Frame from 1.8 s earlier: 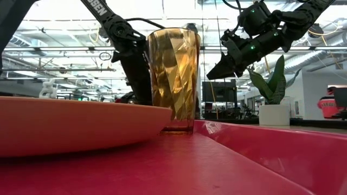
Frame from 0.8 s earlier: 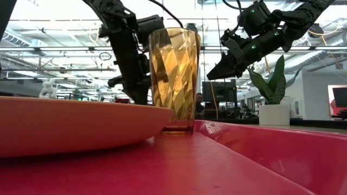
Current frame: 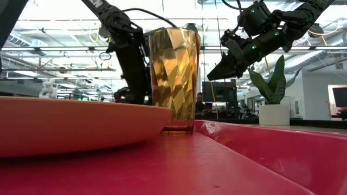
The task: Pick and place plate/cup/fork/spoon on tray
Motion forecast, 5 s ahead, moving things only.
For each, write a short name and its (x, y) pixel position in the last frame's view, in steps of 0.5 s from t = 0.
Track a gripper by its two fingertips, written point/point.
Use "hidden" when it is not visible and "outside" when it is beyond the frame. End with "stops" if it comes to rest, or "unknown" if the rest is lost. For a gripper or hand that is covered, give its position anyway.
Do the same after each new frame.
orange-handled utensil: hidden hidden hidden hidden hidden (68, 76) (42, 69) hidden hidden hidden hidden
robot's left gripper: (148, 118)/(157, 120) (147, 124)/(154, 125) (149, 125)/(151, 126) (137, 122)/(139, 122) (120, 100)/(122, 100) (85, 85)/(88, 85) (40, 77)/(44, 77) outside outside outside outside
robot's right gripper: (207, 77)/(208, 79) (207, 78)/(208, 79) (207, 78)/(208, 80) (207, 77)/(208, 79) (201, 65)/(202, 66) stops

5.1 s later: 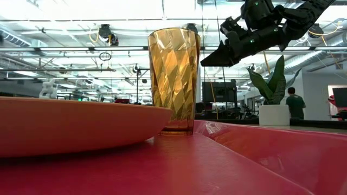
robot's left gripper: outside (35, 39)/(43, 36) (79, 26)/(80, 26) (82, 32)/(83, 33) (108, 62)/(108, 63) (110, 80)/(110, 80) (114, 76)/(114, 76) stops
robot's right gripper: (200, 63)/(201, 64) (203, 57)/(204, 57) (208, 44)/(209, 44) (212, 50)/(212, 50) (217, 62)/(217, 62) (230, 62)/(230, 62) (244, 69)/(244, 69) (253, 69)/(253, 69) (263, 56)/(263, 56) (267, 58)/(267, 58) (270, 57)/(270, 57)

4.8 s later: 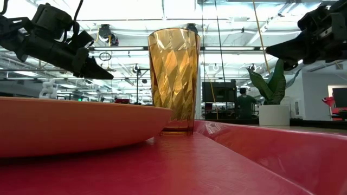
robot's left gripper: (114, 77)/(114, 77) (115, 76)/(115, 76) (108, 73)/(108, 73) (100, 69)/(100, 68) (99, 78)/(99, 78) (96, 65)/(95, 65) (88, 44)/(88, 44) (84, 42)/(84, 42) (79, 37)/(79, 37) (82, 45)/(81, 45) (82, 45)/(81, 45)
robot's right gripper: (267, 59)/(267, 59) (271, 57)/(271, 57) (270, 48)/(270, 48) (270, 44)/(270, 44) stops

